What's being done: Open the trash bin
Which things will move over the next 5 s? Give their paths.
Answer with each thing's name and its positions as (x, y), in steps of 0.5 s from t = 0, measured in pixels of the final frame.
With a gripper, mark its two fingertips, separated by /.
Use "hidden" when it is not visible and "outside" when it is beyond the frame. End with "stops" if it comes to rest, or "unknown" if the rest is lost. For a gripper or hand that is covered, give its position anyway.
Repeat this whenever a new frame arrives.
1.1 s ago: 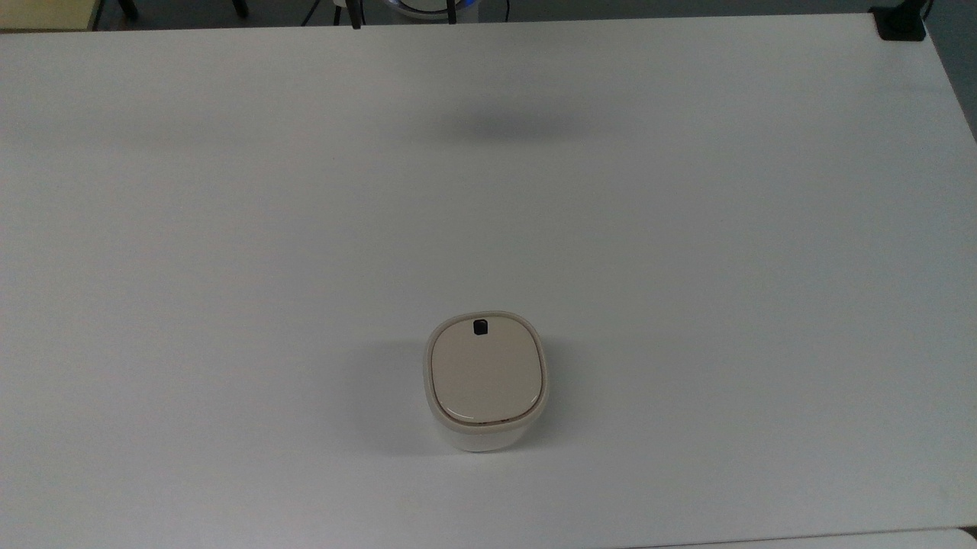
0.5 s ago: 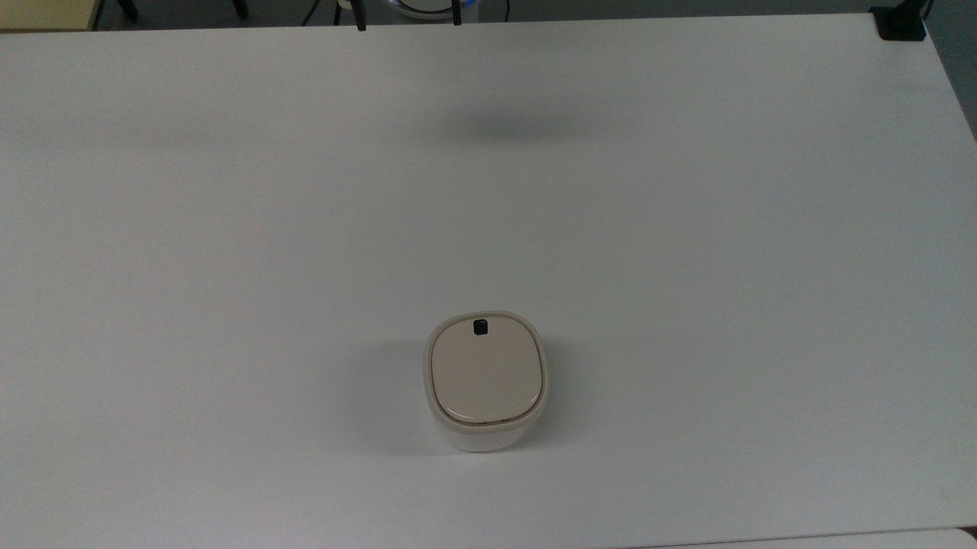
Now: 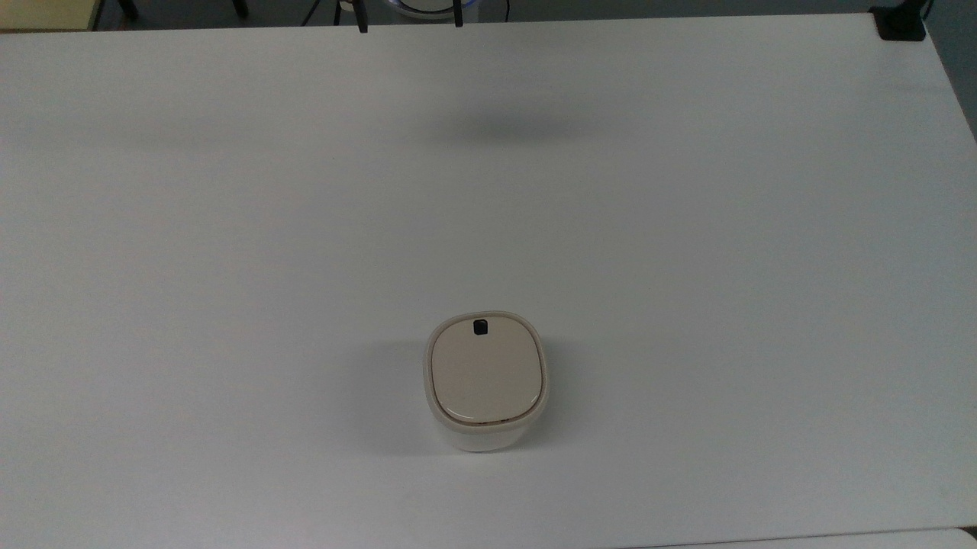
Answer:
beige trash bin lid: (487, 369) (487, 369) (487, 369) (487, 369) (487, 369) (487, 369) (485, 371) (485, 372) (485, 372) (490, 396) (490, 396)
gripper: (371, 27)/(457, 23) (371, 37)/(456, 23) (376, 90)/(428, 80) (441, 193)/(442, 193) (487, 284)/(488, 285) (486, 331)/(487, 331) (481, 340)/(482, 340) (480, 341)/(481, 341) (472, 339)/(473, 339) (433, 251)/(439, 253) (411, 104)/(473, 127)

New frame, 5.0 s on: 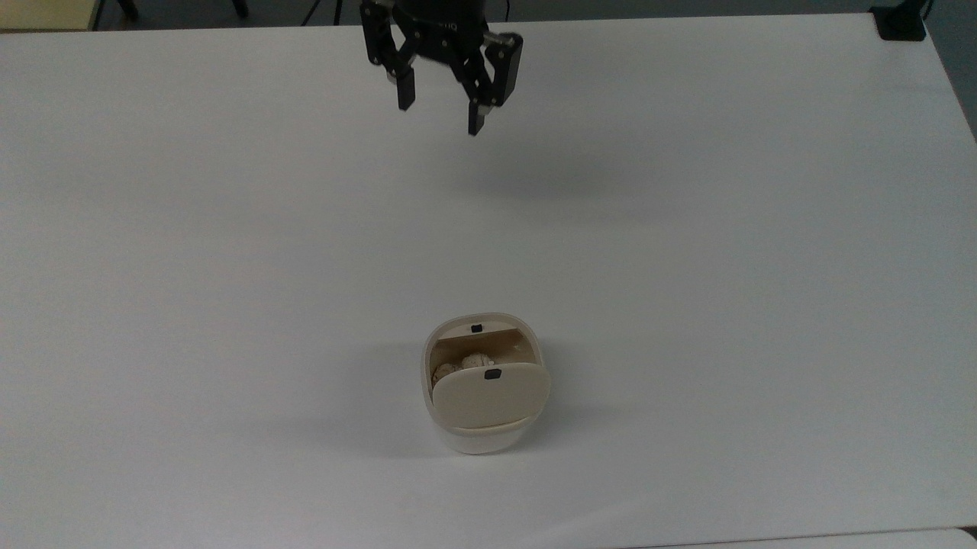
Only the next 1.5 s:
gripper: (411, 111)/(470, 133) (374, 17)/(460, 30) (338, 11)/(426, 14) (340, 15)/(427, 17)

